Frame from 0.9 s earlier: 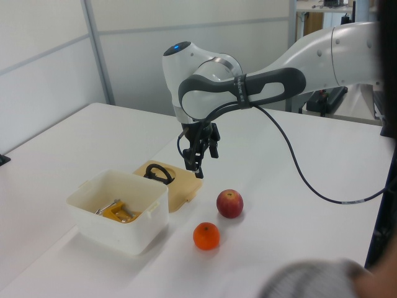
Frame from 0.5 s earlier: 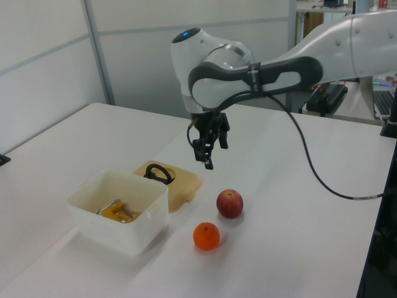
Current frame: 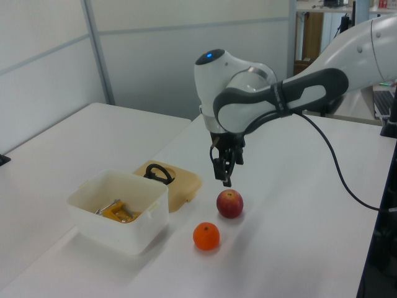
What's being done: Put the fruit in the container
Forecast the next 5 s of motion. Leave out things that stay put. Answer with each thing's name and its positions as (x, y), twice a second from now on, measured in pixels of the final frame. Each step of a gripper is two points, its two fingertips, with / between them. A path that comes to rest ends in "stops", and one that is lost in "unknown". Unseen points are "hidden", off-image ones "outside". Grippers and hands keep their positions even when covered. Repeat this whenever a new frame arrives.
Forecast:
red apple: (230, 204) (230, 204) (230, 202) (212, 179) (172, 153) (136, 185) (143, 209) stops
orange: (206, 236) (206, 236) (206, 236) (206, 236) (206, 236) (206, 236) (206, 236) (206, 236) (206, 236) (206, 236) (200, 225)
gripper: (240, 164)/(228, 185) (236, 184)/(224, 203) (238, 192)/(229, 210) (222, 171)/(211, 187) (184, 146)/(170, 157) (149, 177)/(133, 190) (161, 172)/(145, 189) (212, 181)/(202, 201) (222, 206)/(215, 229) (212, 224)/(207, 248) (208, 222)/(203, 242)

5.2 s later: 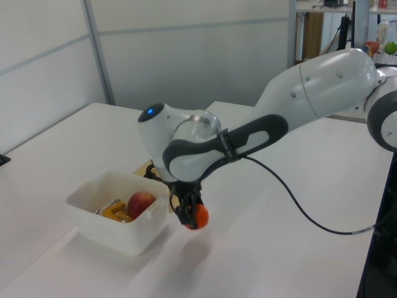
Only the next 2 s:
orange: (195, 216) (167, 174) (141, 184) hidden hidden
gripper: (201, 209)/(196, 228) (177, 169)/(166, 185) (151, 178)/(136, 192) (162, 170)/(144, 188) (217, 135)/(205, 154)

